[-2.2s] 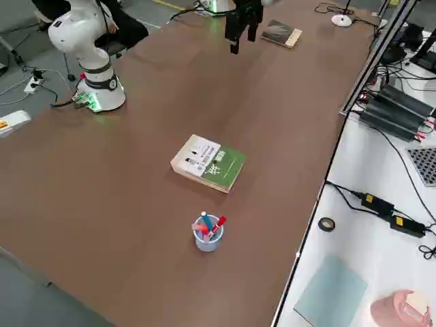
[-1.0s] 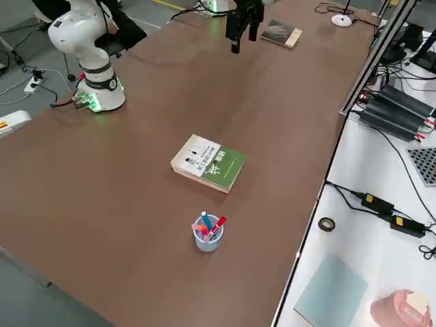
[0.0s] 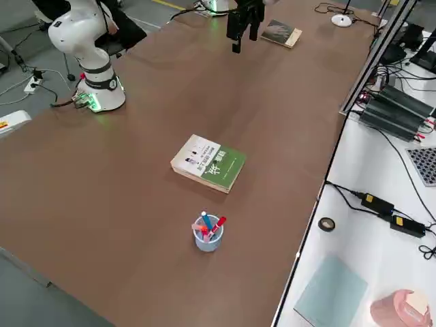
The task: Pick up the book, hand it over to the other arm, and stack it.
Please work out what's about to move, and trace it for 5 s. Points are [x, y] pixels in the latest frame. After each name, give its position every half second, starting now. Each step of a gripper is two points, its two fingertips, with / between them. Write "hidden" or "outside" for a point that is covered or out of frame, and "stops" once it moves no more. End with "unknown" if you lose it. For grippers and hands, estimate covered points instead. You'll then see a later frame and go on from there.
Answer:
robot's left gripper: outside outside outside [295, 4]/[301, 5] [294, 10]/[299, 13] [292, 16]/[297, 18] [289, 21]/[294, 24] [288, 25]/[293, 28] stops

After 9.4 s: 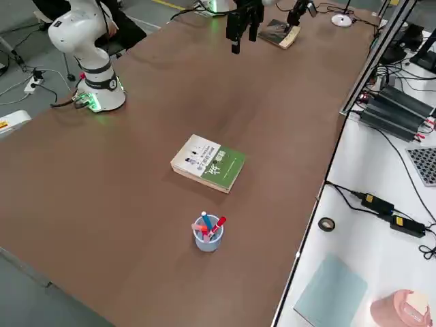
dark book with tan band: [279, 34] [280, 32] [281, 29] [285, 21] [289, 14] [292, 8] [295, 2] [291, 4] [285, 9] [279, 14] [274, 19]
robot's left gripper: [287, 28]/[288, 29] [288, 26]/[289, 27] [289, 22]/[290, 23] [293, 13]/[294, 15] [300, 5]/[300, 7] outside outside outside outside [292, 1]/[291, 5] [283, 8]/[283, 12]
robot's right gripper: [236, 52]/[252, 40] [236, 52]/[252, 40] [236, 52]/[251, 40] [233, 50]/[249, 38] [227, 49]/[243, 36] [224, 50]/[240, 37] [225, 50]/[241, 34] [225, 49]/[241, 34] [226, 51]/[241, 32] [229, 53]/[240, 30] [234, 56]/[246, 30]

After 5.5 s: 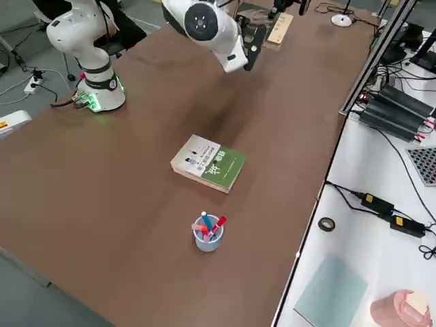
dark book with tan band: [264, 25] [259, 29] [254, 32] [251, 34] [249, 34] stops
robot's left gripper: [276, 13]/[275, 17] [270, 19]/[270, 22] [268, 21]/[267, 24] [265, 21]/[265, 25] stops
robot's right gripper: [237, 59]/[246, 32] [236, 68]/[242, 42] [236, 76]/[241, 52] [236, 75]/[241, 52] [236, 78]/[240, 56] [237, 78]/[241, 57] [239, 71]/[245, 50] [241, 64]/[247, 43] [241, 60]/[247, 39] [241, 58]/[247, 37] [243, 54]/[248, 36]

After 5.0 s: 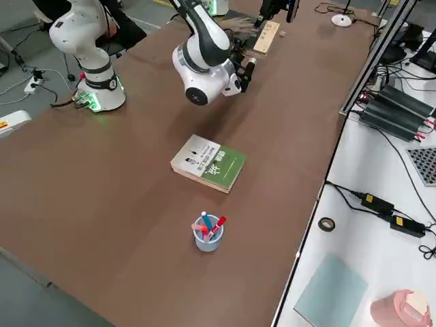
dark book with tan band: [247, 32] [247, 31] [245, 30] [243, 29] [239, 33] [225, 52] [212, 72] [202, 87] [193, 100] [193, 113] [194, 127]
robot's left gripper: [263, 22]/[262, 25] [263, 21]/[262, 25] [263, 21]/[262, 25] [264, 19]/[263, 25] [268, 13]/[266, 27] [275, 7]/[276, 25] [293, 2]/[297, 14] outside outside outside outside
robot's right gripper: [243, 54]/[248, 36] [245, 46]/[248, 38] [246, 41]/[247, 38] [245, 40]/[246, 37] [239, 40]/[241, 37] [224, 57]/[225, 54] [211, 81]/[213, 77] [202, 94]/[203, 91] [195, 108]/[196, 105] [191, 119]/[192, 116] [196, 134]/[197, 131]

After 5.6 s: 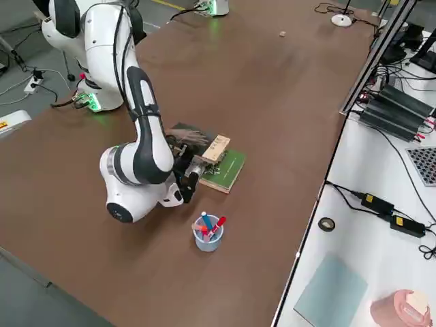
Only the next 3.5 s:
dark book with tan band: [196, 143] [200, 153] [202, 156] [203, 160] [205, 161] [207, 160] [210, 160] [212, 159]
robot's right gripper: [196, 151]/[197, 148] [197, 160]/[199, 156] [199, 162]/[200, 159] [200, 166]/[201, 163] [202, 168]/[203, 164] [204, 168]/[205, 165] [207, 169]/[208, 166] [208, 170]/[209, 167]

